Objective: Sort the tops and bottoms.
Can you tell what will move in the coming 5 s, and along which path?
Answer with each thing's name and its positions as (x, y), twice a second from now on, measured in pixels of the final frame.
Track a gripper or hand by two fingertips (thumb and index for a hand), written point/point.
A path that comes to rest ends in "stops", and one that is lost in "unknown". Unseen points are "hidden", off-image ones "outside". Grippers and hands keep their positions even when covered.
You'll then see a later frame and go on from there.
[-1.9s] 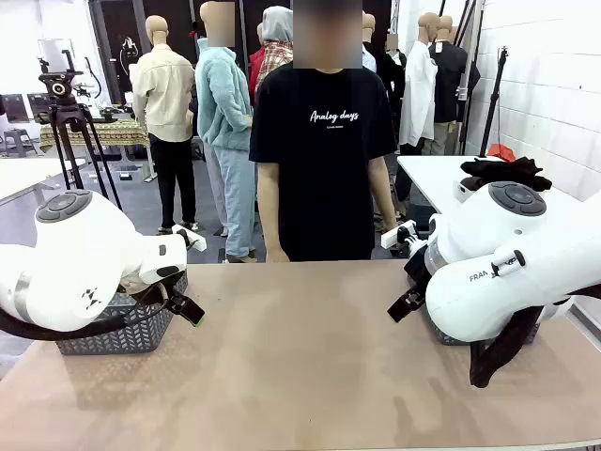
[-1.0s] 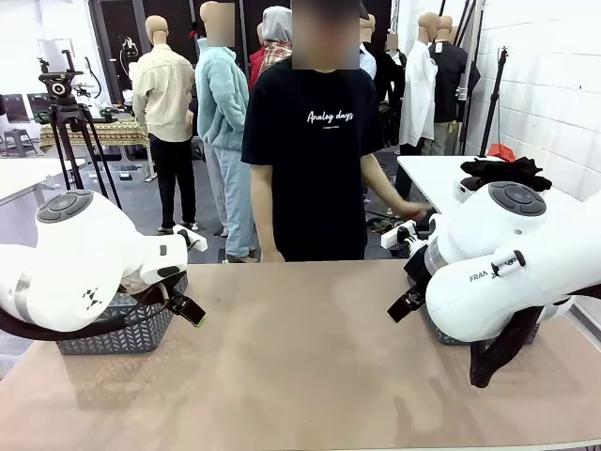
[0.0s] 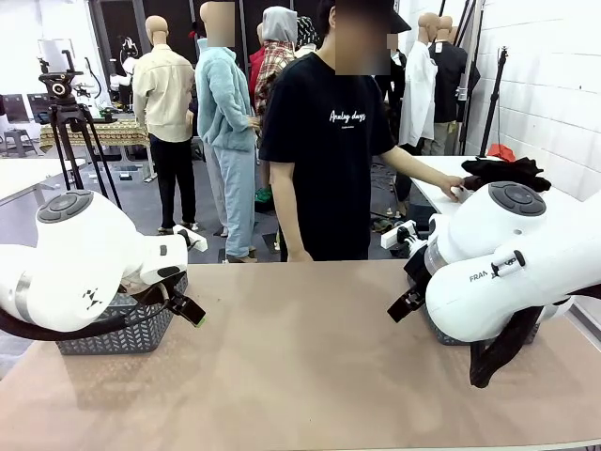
translucent white plastic basket: (496, 193) (466, 194) (406, 196) (345, 206) (282, 208) (283, 237) (302, 281) (298, 265) (284, 200) (331, 163) (429, 175)
pile of dark brown and black clothes: (504, 177) (473, 178) (411, 177) (342, 185) (293, 192) (303, 238) (301, 291) stops
hand on the left: (313, 267)/(306, 279) (342, 260)/(336, 271) (352, 212)/(356, 236) (301, 192)/(311, 221) (242, 187)/(252, 208) (278, 186)/(272, 204) (315, 223)/(305, 234) (300, 202)/(289, 214) (270, 139)/(260, 152) (296, 137)/(300, 155) (332, 197)/(340, 215)
hand on the right: (466, 181)/(460, 197) (435, 173)/(430, 186) (397, 153)/(401, 163) (389, 157)/(399, 173) (318, 153)/(331, 182) (323, 184)/(324, 211) (318, 241)/(320, 262) (322, 237)/(322, 258) (326, 238)/(333, 254) (375, 201)/(372, 214) (419, 179)/(426, 178)

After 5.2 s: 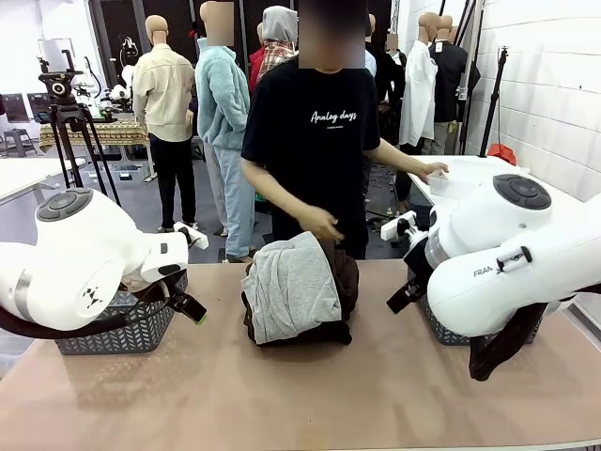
translucent white plastic basket: (470, 182) (486, 183) hidden hidden hidden hidden hidden hidden hidden hidden hidden
hand on the left: (337, 222)/(343, 238) (278, 250)/(272, 262) (273, 254)/(268, 266) (278, 253)/(272, 265) (274, 253)/(269, 265) (265, 254)/(260, 266) (259, 254)/(254, 265) (254, 253)/(249, 262) (254, 253)/(249, 263) (253, 255)/(247, 266) (248, 252)/(244, 262)
hand on the right: (427, 181)/(448, 171) (428, 181)/(439, 180) (419, 195)/(409, 212) (390, 228)/(390, 235) (376, 240)/(381, 246) (366, 251)/(370, 257) (358, 253)/(361, 261) (350, 244)/(352, 253) (348, 237)/(349, 248) outside outside
robot's left gripper: (201, 321)/(172, 302) (212, 274)/(181, 254) (160, 253)/(127, 233) (154, 250)/(120, 228) (154, 250)/(121, 229) (154, 250)/(121, 229) (205, 246)/(175, 228) (279, 247)/(251, 237) (277, 249)/(250, 238) (305, 256)/(272, 249) (314, 250)/(278, 245)
robot's right gripper: (422, 290)/(392, 311) (438, 236)/(405, 255) (449, 225)/(416, 242) stops

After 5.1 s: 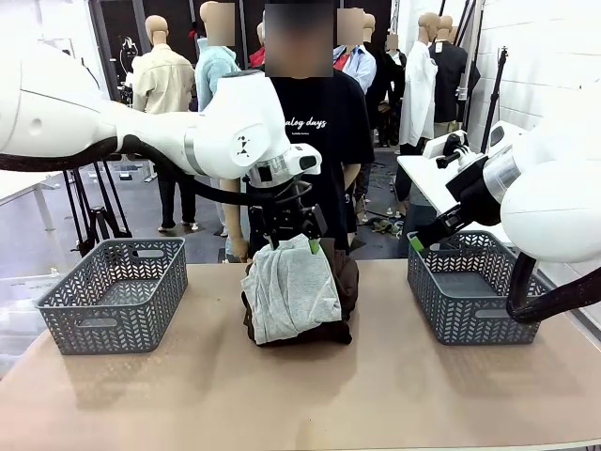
light gray garment: (292, 288) (292, 289) (292, 290) (292, 291) (292, 292) (290, 285) (289, 277) (286, 266) (282, 250) (277, 231) (272, 212)
robot's left gripper: (315, 252)/(279, 247) (314, 258)/(278, 253) (314, 259)/(278, 255) (307, 263)/(284, 260) (297, 267)/(291, 267) (290, 257)/(289, 257) (277, 223)/(275, 223) (280, 234)/(279, 234) (261, 156)/(260, 156) (262, 136)/(261, 136) (262, 138)/(260, 138)

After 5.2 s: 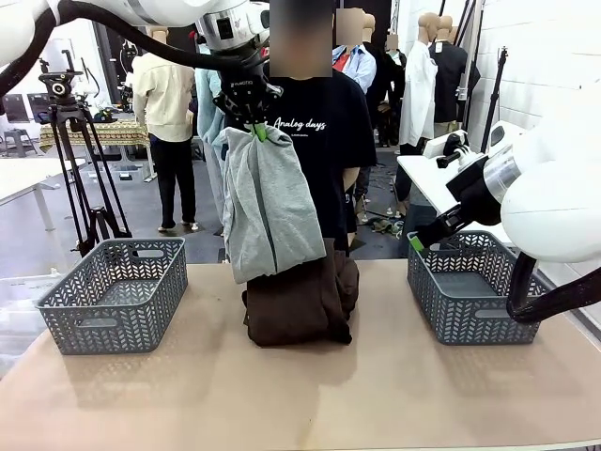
light gray garment: (270, 205) (270, 205) (270, 205) (270, 205) (270, 205) (270, 205) (270, 205) (255, 201) (217, 191) (179, 181) (143, 167)
hand on the left: outside outside outside outside (170, 194)/(160, 209) (148, 203)/(137, 222) (144, 202)/(134, 222) (141, 201)/(131, 221) (140, 197)/(131, 217) (139, 193)/(131, 212) (153, 186)/(145, 201)
robot's left gripper: (262, 138)/(260, 138) (262, 138)/(260, 138) (262, 138)/(260, 138) (262, 138)/(260, 138) (262, 138)/(260, 138) (262, 138)/(260, 138) (262, 138)/(260, 138) (262, 138)/(260, 138) (230, 119)/(229, 119) (167, 96)/(166, 96) (171, 98)/(170, 98)

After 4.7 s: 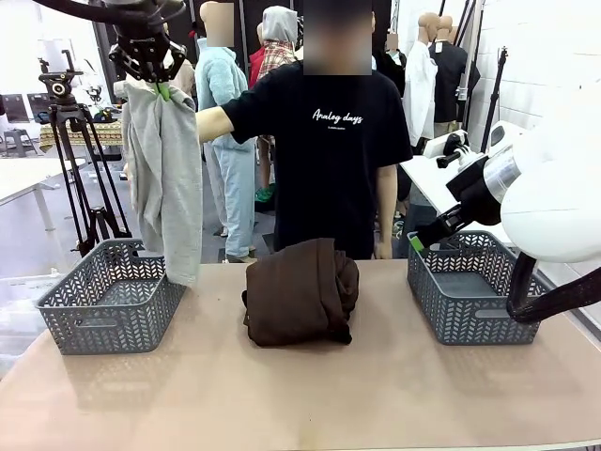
light gray garment: (164, 177) (129, 160) (113, 171) (125, 224) (123, 228) (122, 248) (122, 273) (121, 288) stops
hand on the left: (139, 192)/(131, 210) (162, 182)/(155, 194) (204, 195)/(199, 204) (276, 244)/(272, 254) (281, 251)/(276, 262) stops
robot's left gripper: (165, 97)/(164, 97) (154, 89)/(152, 89) (79, 78)/(77, 78) (117, 162)/(115, 162) (117, 170)/(115, 171) (120, 204)/(118, 204) (119, 249)/(117, 249) (128, 267)/(126, 267) (126, 265)/(121, 265) (136, 261)/(111, 263) (143, 257)/(103, 259)

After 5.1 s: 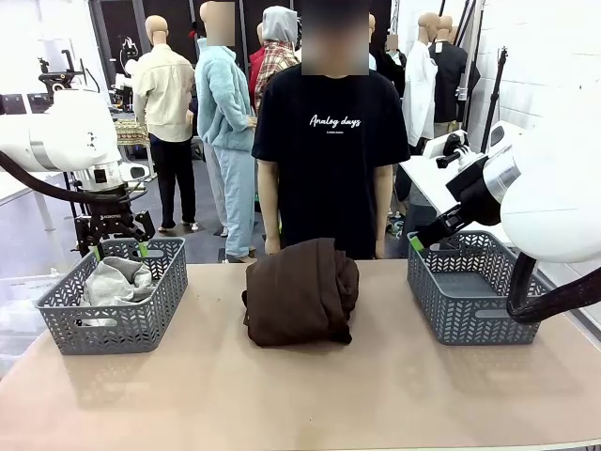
robot's left gripper: (143, 257)/(103, 259) (143, 257)/(103, 259) (143, 257)/(103, 259) (143, 257)/(103, 259) (143, 257)/(103, 259) (143, 257)/(103, 259) (143, 257)/(103, 259) (143, 257)/(103, 259) (143, 255)/(103, 257) (126, 210)/(83, 206) (152, 204)/(117, 195)

